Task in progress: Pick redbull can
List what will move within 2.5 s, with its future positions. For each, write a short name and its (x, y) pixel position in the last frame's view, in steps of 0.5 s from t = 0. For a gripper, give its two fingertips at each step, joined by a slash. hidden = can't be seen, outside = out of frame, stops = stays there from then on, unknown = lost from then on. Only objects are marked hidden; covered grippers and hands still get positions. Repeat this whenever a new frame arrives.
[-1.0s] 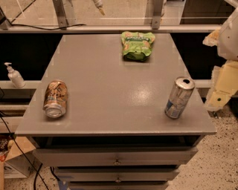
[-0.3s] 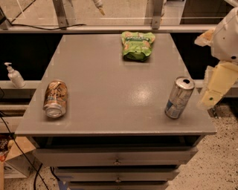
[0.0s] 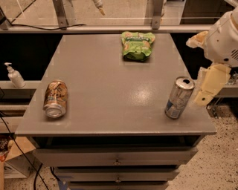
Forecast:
silver and blue Red Bull can: (180, 98) (180, 98) (180, 98) (179, 96) (178, 93) (173, 86)
robot gripper: (193, 106)/(187, 44) (182, 112)/(178, 56) (179, 115)/(177, 64) (174, 106)/(175, 70) (170, 92)/(171, 75) (165, 85)/(166, 68)

